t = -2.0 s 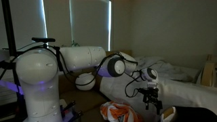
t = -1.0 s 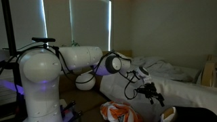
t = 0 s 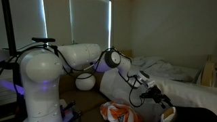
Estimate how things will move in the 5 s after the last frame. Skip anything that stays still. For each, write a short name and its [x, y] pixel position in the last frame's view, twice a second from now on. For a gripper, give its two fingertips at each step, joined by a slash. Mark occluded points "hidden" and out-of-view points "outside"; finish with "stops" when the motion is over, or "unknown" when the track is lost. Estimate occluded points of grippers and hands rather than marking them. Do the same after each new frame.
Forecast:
gripper: [165, 108]/[173, 107] [167, 113]/[176, 113] [169, 116]/[175, 115] [162, 106]/[169, 105] [157, 106]/[163, 103] [156, 105]/[162, 102] [162, 101]/[166, 99] [163, 98]/[165, 97] [155, 103]/[158, 101] [149, 109]/[155, 108] [162, 115]/[170, 114]

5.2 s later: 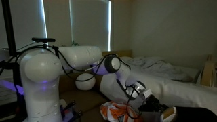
gripper: [166, 115]/[175, 115] [165, 113]/[172, 113] [155, 107]/[162, 107] [158, 108]/[164, 108] [158, 109]/[164, 108] [158, 110]/[163, 109] [157, 111]/[162, 111] [156, 111]/[161, 111] [161, 112]/[166, 112] [166, 114]/[171, 114] [169, 112]/[173, 112]

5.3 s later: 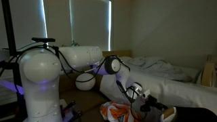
black garment: [192, 116] [192, 116] [192, 116] [189, 115] [180, 110] [182, 106] [187, 102] [192, 97] [196, 93] [199, 99] [200, 104]
gripper: [169, 112]/[173, 112] [172, 113]/[174, 113] [173, 114]/[174, 113] [172, 108]/[172, 108] [166, 93]/[166, 93] [169, 84]/[170, 84] [177, 71]/[178, 71] [187, 64]/[188, 63] [202, 58]/[203, 58] outside outside

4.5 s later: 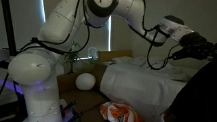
black garment: [199, 99] [200, 104] [199, 109] [198, 113] hidden hidden hidden hidden hidden hidden hidden
gripper: outside outside outside outside outside [216, 93]/outside [199, 74]/[215, 76] [177, 66]/[184, 67] [162, 77]/[165, 76] [158, 76]/[158, 76] [159, 64]/[161, 66]

